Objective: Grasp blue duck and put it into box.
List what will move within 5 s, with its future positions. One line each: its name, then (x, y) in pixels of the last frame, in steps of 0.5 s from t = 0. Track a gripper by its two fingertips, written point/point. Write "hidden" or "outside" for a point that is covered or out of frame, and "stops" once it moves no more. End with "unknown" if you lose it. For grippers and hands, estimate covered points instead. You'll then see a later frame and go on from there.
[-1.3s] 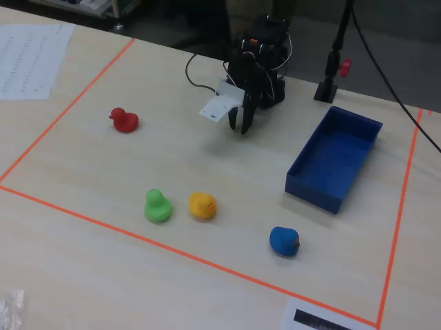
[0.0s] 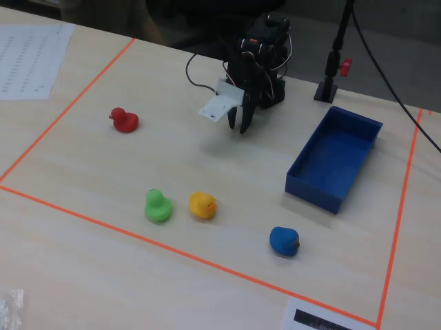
blue rubber duck: (285, 242) (285, 242) (285, 242) (285, 242) (285, 242) (285, 242) (285, 242) (285, 242) (282, 228) (291, 188) (312, 138)
gripper: (234, 130)/(239, 133) (215, 121)/(226, 126) (213, 137)/(234, 142) (264, 182)/(288, 182) (273, 209)/(297, 208) (276, 227)/(300, 226) (282, 238)/(305, 236) (281, 243)/(303, 242) (282, 244)/(289, 244) (290, 184)/(295, 184) (313, 140)/(317, 141)

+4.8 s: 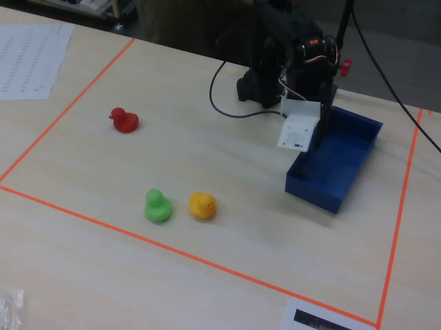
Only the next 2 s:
blue rubber duck: (307, 141) (320, 134) (334, 151) stops
gripper: (307, 147)/(312, 148) (323, 139)/(327, 140) (328, 148)/(349, 152) (275, 139)/(277, 140) (212, 132)/(212, 132)

